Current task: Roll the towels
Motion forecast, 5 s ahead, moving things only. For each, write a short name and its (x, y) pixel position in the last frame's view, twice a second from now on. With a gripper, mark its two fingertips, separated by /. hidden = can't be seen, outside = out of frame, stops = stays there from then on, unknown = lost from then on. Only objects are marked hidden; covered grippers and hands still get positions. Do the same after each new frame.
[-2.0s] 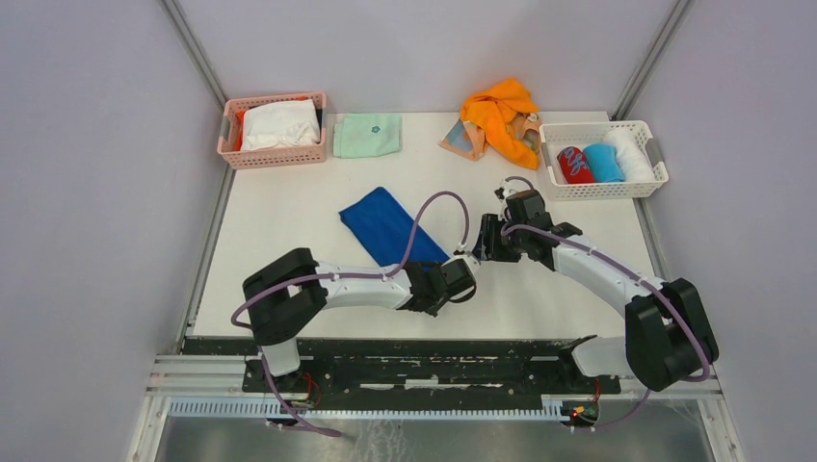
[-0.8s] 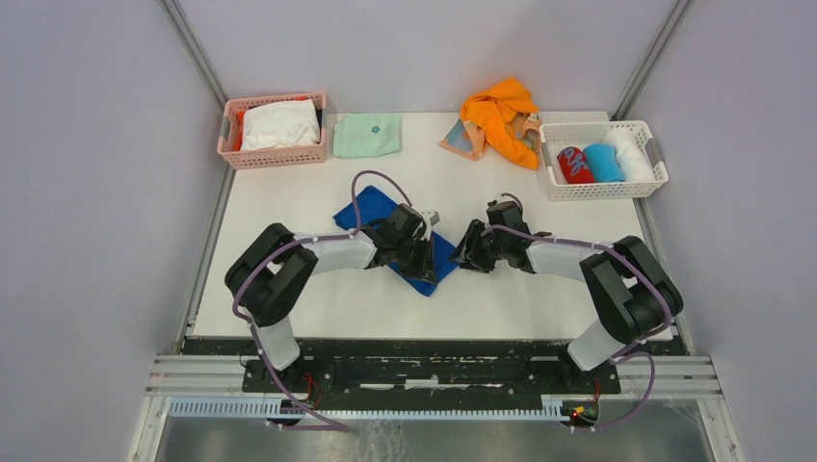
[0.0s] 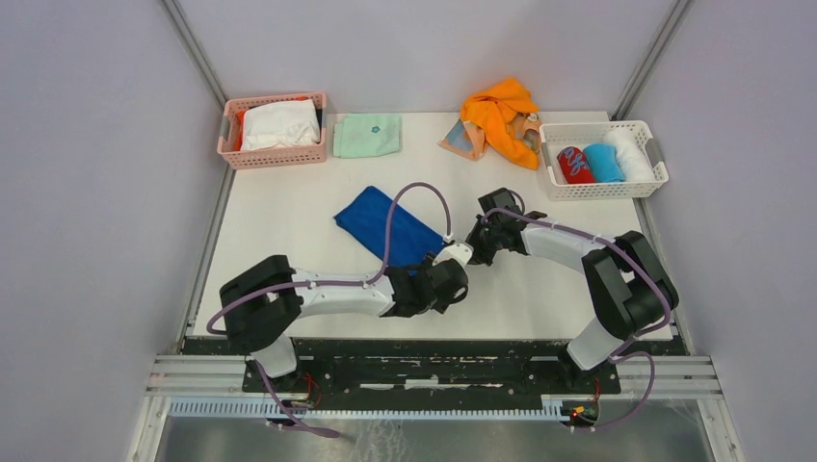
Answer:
robot's left gripper: (430, 282)/(445, 293) (432, 282)/(440, 289) (434, 282)/(434, 282) (431, 271)/(431, 271) (430, 271)/(430, 271) (429, 271)/(429, 271) (429, 271)/(429, 271) (429, 271)/(429, 271) (428, 271)/(428, 271) (423, 269)/(424, 268) (424, 269)/(439, 274)
robot's right gripper: (454, 259)/(454, 259) (456, 262)/(456, 262) (452, 255)/(458, 260) (453, 253)/(462, 258) (440, 250)/(451, 256) (436, 247)/(446, 253) (445, 251)/(451, 254) (440, 248)/(447, 253) (438, 243)/(445, 249) (444, 244)/(444, 245) (456, 251)/(456, 251)

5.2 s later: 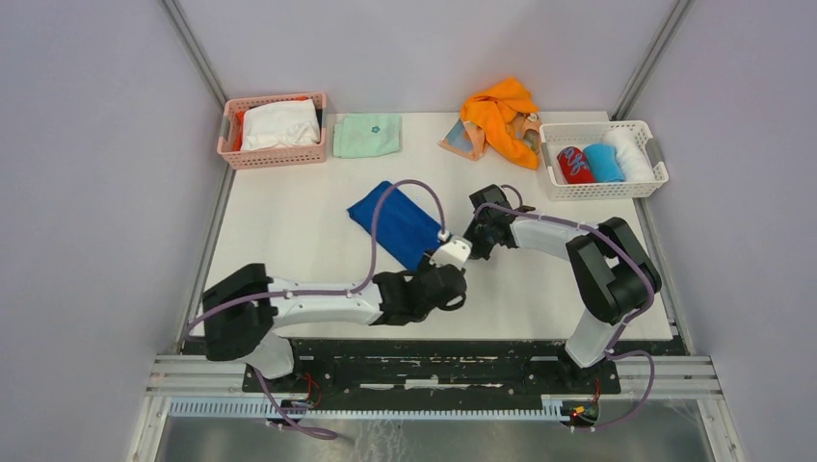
dark blue towel: (401, 230) (406, 233) (408, 233) (408, 232) (413, 237) (421, 247) (415, 247) stops
robot's left gripper: (432, 273)/(446, 281) (441, 270)/(451, 281) (437, 265)/(445, 275) (438, 268)/(440, 270) (464, 285)/(464, 286) (441, 274)/(441, 274) (437, 275)/(438, 275) (436, 275)/(437, 275) (423, 273)/(428, 272) (412, 270)/(429, 275) (442, 272)/(455, 286)
robot's right gripper: (458, 253)/(459, 253) (459, 255)/(460, 256) (460, 256)/(461, 256) (461, 254)/(462, 254) (460, 227)/(474, 236) (480, 242)/(498, 252) (455, 255)/(470, 267) (448, 251)/(457, 260) (448, 254)/(450, 256) (453, 255)/(456, 257) (454, 255)/(457, 257)

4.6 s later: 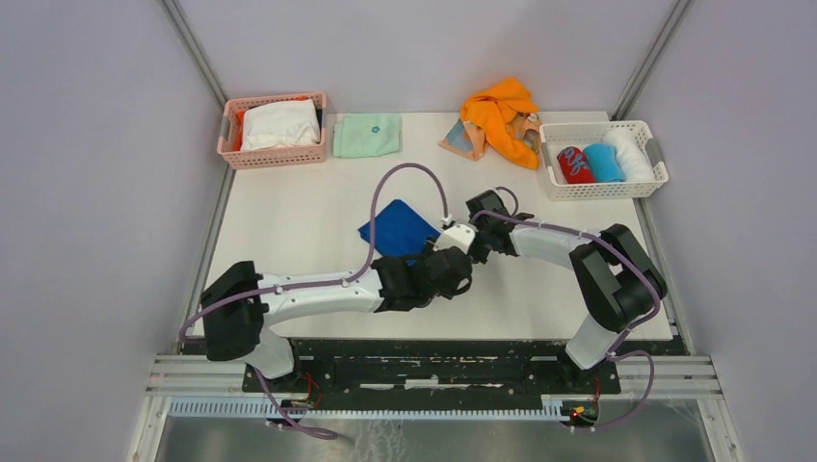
robot's left gripper: (435, 265)/(452, 275) (441, 272)/(452, 285) (434, 267)/(442, 276) (426, 265)/(428, 266) (420, 260)/(422, 260) (418, 266)/(419, 265) (412, 267)/(416, 264) (405, 270)/(427, 271) (419, 268)/(440, 281) (432, 267)/(448, 283) (433, 269)/(436, 271)
robot's right gripper: (453, 255)/(456, 257) (454, 255)/(457, 257) (452, 254)/(455, 256) (450, 240)/(465, 250) (441, 238)/(458, 250) (420, 236)/(434, 247) (424, 241)/(431, 245) (438, 246)/(444, 249) (444, 250)/(450, 252) stops

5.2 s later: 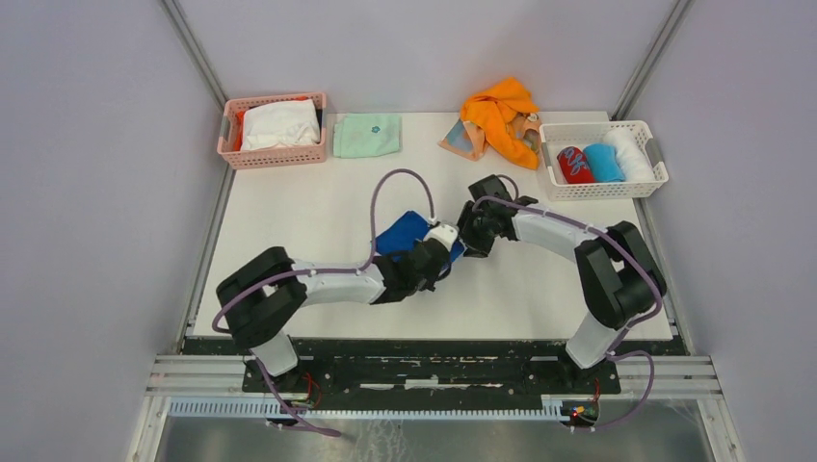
robot's left gripper: (430, 267)/(433, 269) (424, 263)/(427, 262) (424, 265)/(428, 263) (411, 270)/(433, 271) (427, 264)/(450, 277) (425, 269)/(438, 279) (421, 265)/(426, 268) (423, 257)/(428, 257) (423, 259)/(427, 257) (410, 266)/(424, 262) (408, 263)/(437, 270)
robot's right gripper: (448, 243)/(464, 253) (441, 237)/(459, 251) (432, 242)/(443, 250) (437, 245)/(444, 249) (440, 248)/(448, 252) (440, 248)/(447, 252) (435, 235)/(454, 245) (426, 227)/(445, 242) (417, 223)/(433, 235) (426, 235)/(438, 240) (437, 243)/(450, 247)

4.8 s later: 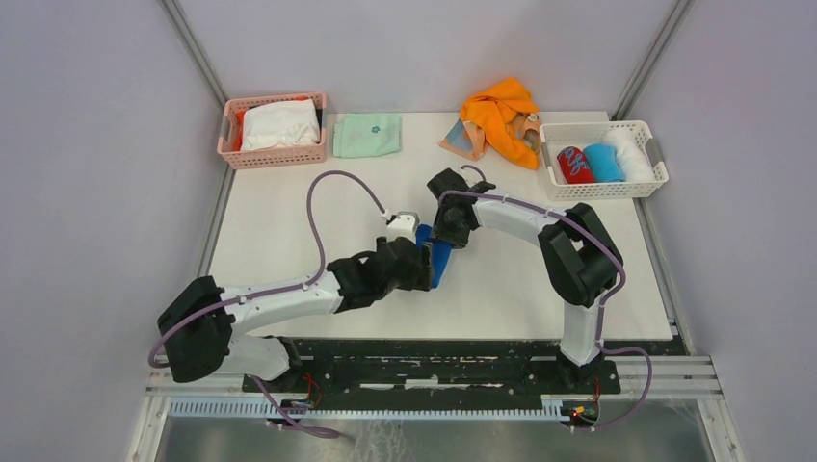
dark blue towel: (423, 254) (423, 255) (423, 255) (424, 249) (427, 245) (428, 245) (431, 247) (435, 249) stops
robot's left gripper: (405, 266)/(432, 270) (426, 261)/(451, 275) (424, 265)/(437, 273) (418, 263)/(425, 265) (429, 259)/(435, 259) (419, 263)/(433, 259) (419, 256)/(446, 262) (425, 261)/(447, 274) (415, 260)/(435, 267) (421, 263)/(440, 268) (430, 265)/(448, 267)
robot's right gripper: (436, 242)/(449, 246) (437, 244)/(450, 248) (434, 244)/(448, 249) (431, 226)/(453, 238) (424, 230)/(445, 243) (430, 235)/(443, 241) (438, 238)/(452, 243) (438, 239)/(452, 244) (431, 237)/(452, 244) stops

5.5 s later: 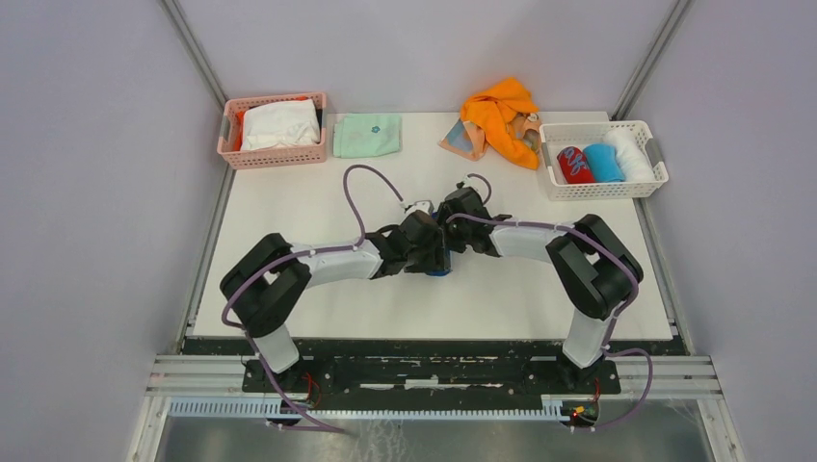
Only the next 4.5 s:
dark blue towel: (438, 244) (458, 232) (535, 153) (559, 143) (569, 156) (565, 163) (565, 167) stops
robot's left gripper: (430, 265)/(450, 264) (382, 213)/(406, 206) (327, 208)/(358, 205) (321, 213)/(352, 211) stops
robot's right gripper: (425, 240)/(438, 245) (442, 236)/(455, 236) (527, 141)/(538, 144) (548, 140)/(557, 143) (561, 157)/(571, 160) (557, 166)/(567, 167) (555, 175)/(573, 176) (558, 165)/(581, 166) (503, 143)/(527, 140) (499, 152)/(515, 148)

